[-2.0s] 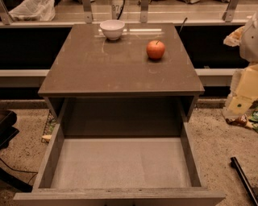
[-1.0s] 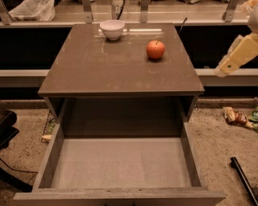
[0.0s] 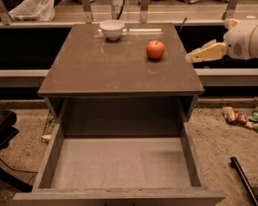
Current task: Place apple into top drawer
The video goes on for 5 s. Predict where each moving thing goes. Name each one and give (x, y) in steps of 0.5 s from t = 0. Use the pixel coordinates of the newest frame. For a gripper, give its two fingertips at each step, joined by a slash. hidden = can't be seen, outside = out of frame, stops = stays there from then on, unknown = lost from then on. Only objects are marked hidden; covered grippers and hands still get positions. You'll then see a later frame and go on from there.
red apple: (156, 50) (156, 50) (156, 50) (156, 50) (156, 50) (156, 50) (156, 50) (154, 49) (152, 49) stops
robot gripper: (187, 59)/(188, 56) (178, 54)/(180, 51) (175, 52)/(177, 50) (164, 50)/(166, 48) (152, 49)/(154, 46) (143, 49)/(146, 47) (137, 50)/(140, 47) (139, 52)/(144, 46) (141, 53)/(148, 45) stops

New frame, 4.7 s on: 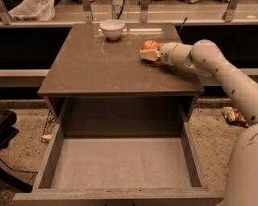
red apple: (151, 49) (151, 48) (152, 44) (155, 53) (160, 84) (163, 109) (153, 111) (131, 123) (115, 134) (105, 143) (97, 150)
robot gripper: (140, 53)/(148, 45) (140, 52)/(148, 44) (140, 49)/(148, 40) (143, 60)/(152, 47) (148, 93)/(158, 76) (151, 120)/(161, 98) (141, 122)/(152, 100) (120, 135)/(129, 113) (107, 148)/(113, 124) (98, 156)/(103, 133) (90, 164)/(96, 141)

